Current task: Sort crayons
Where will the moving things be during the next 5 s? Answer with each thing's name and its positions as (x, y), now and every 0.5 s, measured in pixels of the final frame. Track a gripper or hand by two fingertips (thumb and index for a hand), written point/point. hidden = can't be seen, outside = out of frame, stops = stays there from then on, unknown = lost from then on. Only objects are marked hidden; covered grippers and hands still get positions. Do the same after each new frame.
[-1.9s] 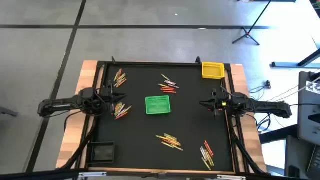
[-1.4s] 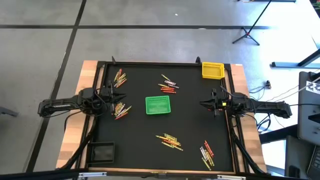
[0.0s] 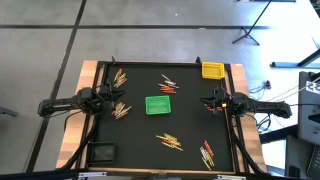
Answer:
left gripper: (126, 91)/(126, 92) (127, 88)/(127, 89) (128, 86)/(128, 87) (131, 83)/(131, 85) (138, 83)/(139, 84) (143, 82)/(143, 84) (142, 81)/(143, 83) (141, 81)/(142, 83) stops
right gripper: (199, 98)/(199, 100) (196, 92)/(196, 94) (193, 86)/(192, 88) (188, 82)/(187, 84) (181, 82)/(179, 87) (176, 83)/(174, 88) (175, 84)/(174, 88) (176, 85)/(175, 87) (183, 80)/(182, 82) (198, 70)/(197, 72) (209, 69)/(207, 71)

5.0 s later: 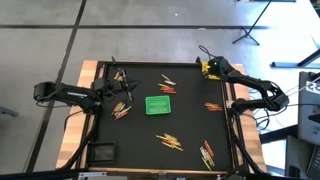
right gripper: (209, 69)/(207, 71) (207, 67)/(204, 72) (199, 67)/(196, 74) (184, 72)/(182, 77) (177, 78)/(176, 84) (176, 80)/(175, 85) (175, 81)/(174, 86) (175, 82)/(174, 87) (177, 82)/(175, 87) (176, 83)/(175, 86) (175, 84)/(174, 86)

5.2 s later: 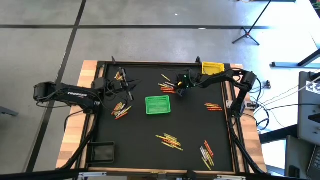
purple crayon: (170, 84) (175, 81) (180, 77) (192, 72) (205, 69) hidden hidden hidden hidden hidden hidden
left gripper: (141, 80)/(142, 81) (141, 80)/(142, 81) (141, 80)/(142, 81) (141, 80)/(142, 81) (141, 80)/(142, 81) (146, 78)/(146, 81) (152, 76)/(150, 81) (158, 75)/(155, 82) (163, 76)/(158, 84) stops
right gripper: (174, 84)/(174, 86) (180, 81)/(179, 83) (185, 78)/(184, 80) (195, 73)/(194, 75) (207, 70)/(206, 72) (203, 67)/(201, 69) (195, 63)/(193, 68) (188, 61)/(186, 66) stops
hand on the left: outside outside outside outside outside outside outside outside (143, 179)/(138, 174) (141, 178)/(135, 171) (138, 175)/(132, 167)

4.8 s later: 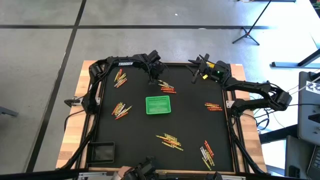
yellow-green crayon: (163, 82) (164, 82) (164, 82) (162, 81) (160, 83) hidden hidden hidden hidden (157, 102) (157, 102)
left gripper: (162, 78)/(158, 84) (162, 79)/(159, 83) (161, 80)/(160, 82) (160, 80)/(159, 82) (159, 82)/(158, 84) (157, 92)/(157, 94) (155, 96)/(154, 99) (155, 88)/(153, 92) (155, 80)/(151, 85) (156, 75)/(153, 80) (159, 75)/(156, 80)
right gripper: (188, 60)/(186, 65) (188, 60)/(186, 65) (188, 60)/(186, 65) (188, 61)/(186, 66) (187, 61)/(186, 66) (187, 62)/(186, 66) (187, 62)/(186, 67) (187, 62)/(186, 67) (187, 62)/(186, 67) (186, 65)/(185, 70) (178, 73)/(177, 78)

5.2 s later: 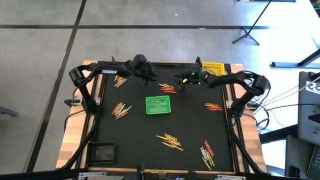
purple crayon: (169, 85) (169, 85) (169, 85) (169, 85) (169, 85) (169, 85) (171, 84) (174, 81) (182, 76) (198, 66) hidden
right gripper: (174, 75)/(174, 80) (174, 79)/(173, 83) (173, 80)/(171, 86) (173, 82)/(171, 87) (172, 83)/(171, 87) (173, 84)/(172, 87) (175, 83)/(174, 85) (178, 81)/(177, 83) (185, 76)/(184, 78) (200, 68)/(199, 70) (207, 68)/(205, 71)

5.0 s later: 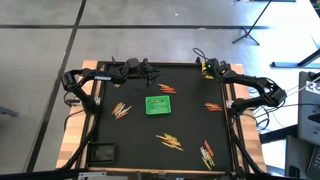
left gripper: (161, 74)/(159, 76) (161, 74)/(159, 76) (160, 74)/(159, 77) (158, 74)/(157, 79) (159, 77)/(155, 83) (159, 80)/(155, 87) (162, 81)/(159, 87) (163, 81)/(160, 87) (157, 75)/(154, 82) (154, 77)/(150, 84) (156, 80)/(153, 85)
right gripper: (207, 68)/(205, 71) (194, 71)/(192, 75) (183, 74)/(181, 79) (177, 75)/(175, 80) (177, 75)/(175, 81) (177, 75)/(175, 81) (177, 75)/(175, 81) (177, 76)/(175, 82) (169, 81)/(167, 87) (167, 83)/(166, 87) (168, 82)/(167, 85)

